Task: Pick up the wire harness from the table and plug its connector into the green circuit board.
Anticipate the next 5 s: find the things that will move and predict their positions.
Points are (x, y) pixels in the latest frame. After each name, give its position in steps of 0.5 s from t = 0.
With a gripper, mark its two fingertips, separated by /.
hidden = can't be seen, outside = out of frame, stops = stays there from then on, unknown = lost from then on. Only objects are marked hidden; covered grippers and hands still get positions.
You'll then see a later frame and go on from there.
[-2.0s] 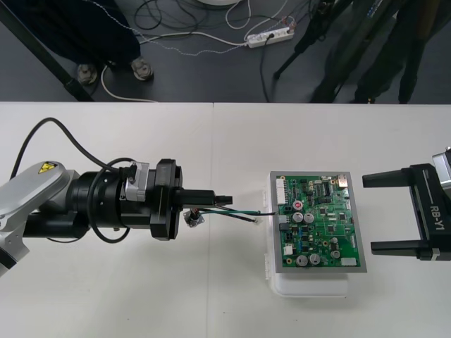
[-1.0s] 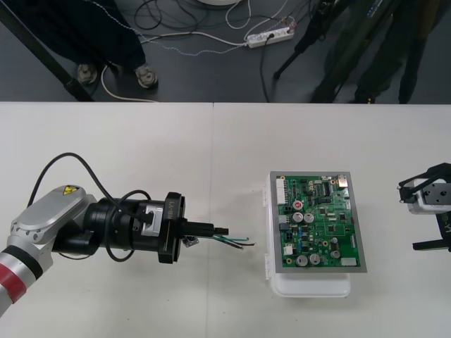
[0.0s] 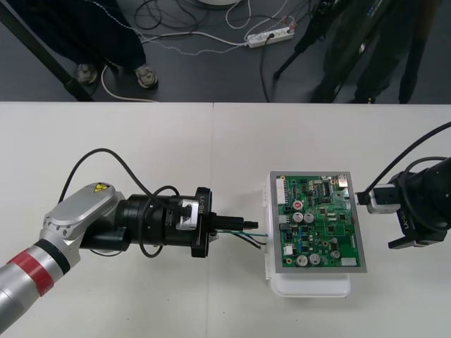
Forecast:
wire harness: (240, 234) (245, 231) (248, 230) stops
robot's left gripper: (239, 229)/(239, 229) (250, 228)/(250, 227) (257, 226)/(257, 225) (259, 230)/(259, 229) (260, 228)/(260, 228) (262, 233)/(262, 232) (262, 231)/(262, 231) (263, 231)/(263, 230) stops
robot's right gripper: (389, 239)/(377, 195) (373, 240)/(361, 196) (367, 245)/(355, 202) (363, 242)/(350, 199) (366, 238)/(355, 195) stops

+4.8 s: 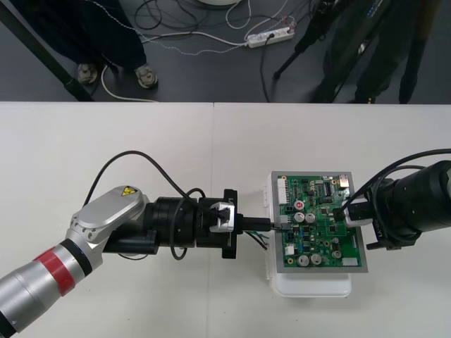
robot's left gripper: (265, 231)/(265, 230) (266, 229)/(266, 229) (267, 230)/(267, 229) (271, 230)/(271, 229) (271, 235)/(271, 220) (256, 244)/(257, 205) (234, 240)/(237, 200) (209, 236)/(215, 194) (178, 201)/(184, 156) (154, 181)/(163, 134) (133, 170)/(144, 116)
robot's right gripper: (367, 240)/(355, 197) (367, 240)/(355, 197) (368, 240)/(356, 197) (368, 240)/(356, 197) (368, 241)/(356, 198) (368, 241)/(356, 198) (370, 242)/(356, 198) (403, 245)/(381, 196) (397, 240)/(370, 183) (374, 225)/(351, 154) (366, 230)/(349, 156)

